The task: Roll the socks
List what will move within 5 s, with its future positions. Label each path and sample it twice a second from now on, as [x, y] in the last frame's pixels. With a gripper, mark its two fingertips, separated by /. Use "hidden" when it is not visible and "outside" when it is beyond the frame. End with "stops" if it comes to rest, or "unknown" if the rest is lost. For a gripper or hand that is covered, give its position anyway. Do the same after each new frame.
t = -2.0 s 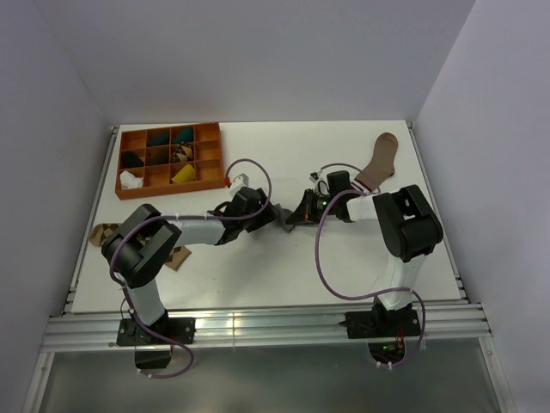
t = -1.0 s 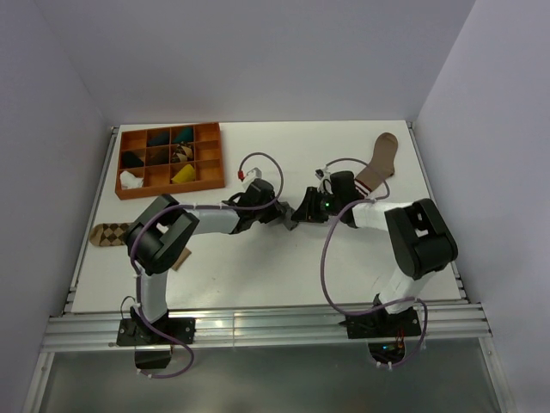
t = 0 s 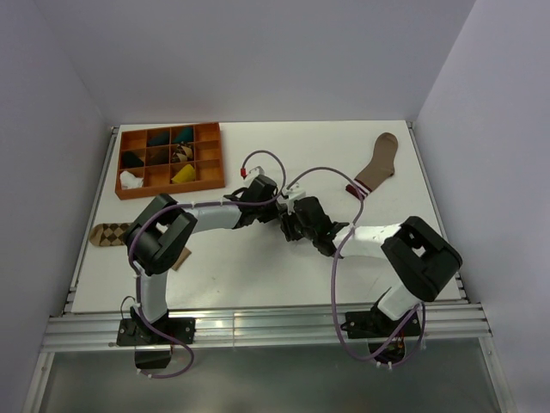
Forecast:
gray rolled sock: [282, 217] [281, 218] [279, 217] [278, 219] [279, 220] [280, 221] [282, 220] [286, 219] [293, 218] [253, 201] hidden
robot's left gripper: [278, 215]/[283, 213] [269, 219]/[280, 213] [249, 223]/[266, 213] [256, 228]/[272, 219] [267, 223]/[281, 215] [273, 221]/[287, 213] [276, 219]/[290, 211] [283, 215]/[294, 210] [289, 213]/[296, 211] [266, 211]/[272, 209] [187, 156]/[193, 153]
robot's right gripper: [282, 227]/[291, 222] [285, 225]/[285, 225] [284, 223]/[284, 223] [284, 226]/[284, 226] [286, 227]/[286, 227] [286, 227]/[286, 227] [286, 227]/[286, 227] [288, 225]/[288, 225] [304, 219]/[311, 222] [328, 213]/[344, 217] [327, 205]/[347, 208]

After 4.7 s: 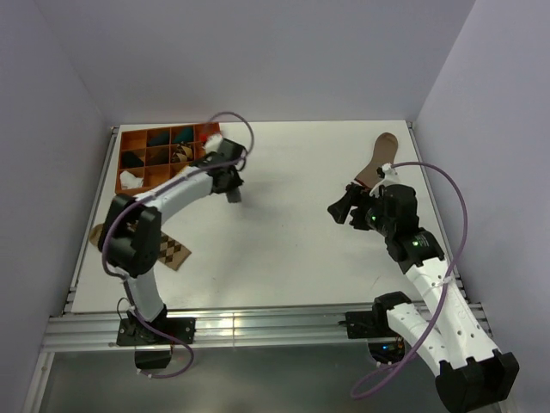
gray rolled sock: [233, 192] hidden hidden [159, 176] stops
robot's left gripper: [229, 186]/[235, 184] [162, 146]/[169, 145] [156, 155]/[162, 156] [163, 161]/[170, 163] [159, 169]/[165, 171] [159, 174]/[165, 177] [158, 174]/[168, 180] [150, 164]/[164, 171] [152, 156]/[159, 160] [161, 170]/[167, 173] [145, 143]/[161, 146]
robot's right gripper: [330, 208]/[350, 212] [325, 204]/[345, 205] [324, 204]/[344, 205] [323, 204]/[343, 206] [322, 204]/[342, 205] [321, 201]/[340, 202] [320, 202]/[339, 203] [320, 202]/[338, 203] [320, 202]/[338, 203] [320, 202]/[337, 203] [327, 194]/[346, 194]

